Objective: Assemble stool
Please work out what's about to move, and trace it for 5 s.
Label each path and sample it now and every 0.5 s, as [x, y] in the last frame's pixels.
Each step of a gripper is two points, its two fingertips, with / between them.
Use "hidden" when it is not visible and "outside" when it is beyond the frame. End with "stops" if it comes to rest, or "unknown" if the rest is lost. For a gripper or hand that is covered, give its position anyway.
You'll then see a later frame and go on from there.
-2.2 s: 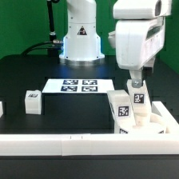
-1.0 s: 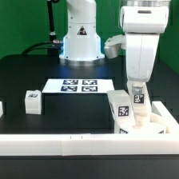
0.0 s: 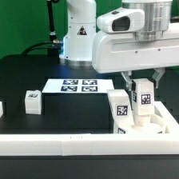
white stool leg: [143, 102] [143, 102] [145, 101] [148, 102] [149, 102] stops
gripper: [134, 90]/[149, 88] [136, 89]/[152, 89] [142, 88]/[155, 91] [147, 88]/[153, 92] [147, 81]/[165, 86] [139, 78]/[171, 78] [136, 81]/[169, 76] [133, 82]/[162, 76] [133, 83]/[151, 76] [133, 84]/[136, 76] [147, 90]/[147, 81]

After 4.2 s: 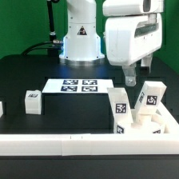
round white stool seat: [139, 126] [139, 126] [139, 126] [139, 125] [135, 125] [128, 126] [129, 126] [128, 126] [126, 124] stops
white stool leg: [149, 102] [149, 102] [149, 102] [149, 102] [145, 103] [137, 104] [137, 104] [135, 104] [136, 105] stops
white stool leg: [120, 109] [120, 109] [120, 109] [120, 108] [116, 108] [109, 109] [109, 109] [108, 106] [110, 103] [110, 102] [110, 102]
gripper: [133, 84]/[145, 76] [135, 85]/[135, 77] [151, 95]/[150, 85] [148, 98]/[148, 89] [144, 96]/[145, 91] [131, 97]/[141, 94] [127, 97]/[143, 94] [127, 95]/[144, 95] [134, 94]/[145, 95] [135, 89]/[158, 90] [132, 84]/[165, 80]

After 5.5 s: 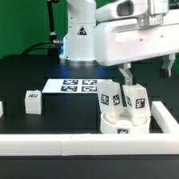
round white stool seat: [125, 124] [125, 124] [125, 124] [125, 124] [122, 123] [118, 123] [116, 122] [120, 121] [126, 121] [129, 120] [133, 118]
white stool leg: [137, 105] [137, 105] [137, 105] [137, 105] [134, 105] [132, 105] [132, 105] [135, 105] [142, 103] [147, 102] [152, 100]
white stool leg: [110, 102] [110, 102] [110, 102] [110, 102] [108, 101] [107, 101] [107, 100] [111, 99] [118, 98] [123, 98] [127, 97]
gripper: [134, 84]/[162, 78] [138, 86]/[152, 79] [144, 91]/[139, 83] [145, 95]/[131, 86] [139, 97]/[133, 92] [128, 97]/[133, 93] [124, 96]/[137, 93] [127, 95]/[144, 94] [133, 94]/[149, 93] [142, 92]/[152, 92] [155, 90]/[157, 91]

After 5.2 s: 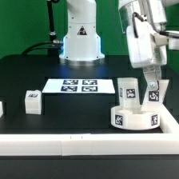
gripper: [157, 89]/[155, 90] [159, 88]/[153, 89] [128, 62]/[124, 57] [100, 60]/[94, 54] [67, 60]/[65, 53] [61, 63]/[70, 57] [54, 70]/[81, 67] [36, 74]/[70, 73] [25, 77]/[59, 77] [17, 91]/[49, 89] [25, 91]/[56, 87]

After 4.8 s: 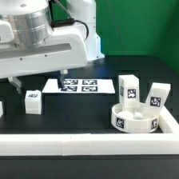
white stool leg: [33, 102] [33, 102] [33, 102] [33, 102] [33, 102] [33, 102] [35, 101] [45, 90] [59, 76] [66, 78] [74, 81]
gripper: [24, 92]/[56, 88] [19, 93]/[50, 90] [24, 100]/[54, 97] [23, 101]/[53, 99] [17, 105]/[46, 103] [20, 106]/[48, 104] [26, 105]/[42, 105] [29, 100]/[44, 99] [54, 75]/[69, 76] [56, 81]/[72, 81] [66, 74]/[83, 74]

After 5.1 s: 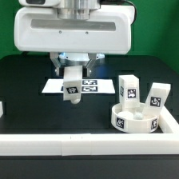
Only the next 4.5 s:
white stool leg: [73, 84] [88, 87] [107, 86] [122, 86] [131, 87] [131, 90] [131, 94] [129, 95] [129, 98] [128, 100]
gripper: [65, 75]/[82, 75] [75, 71]/[92, 72] [98, 72]/[116, 72] [115, 71]/[132, 72] [126, 71]/[142, 73] [127, 74]/[142, 76] [127, 77]/[142, 78] [125, 78]/[140, 80] [124, 83]/[138, 85] [123, 84]/[140, 86]

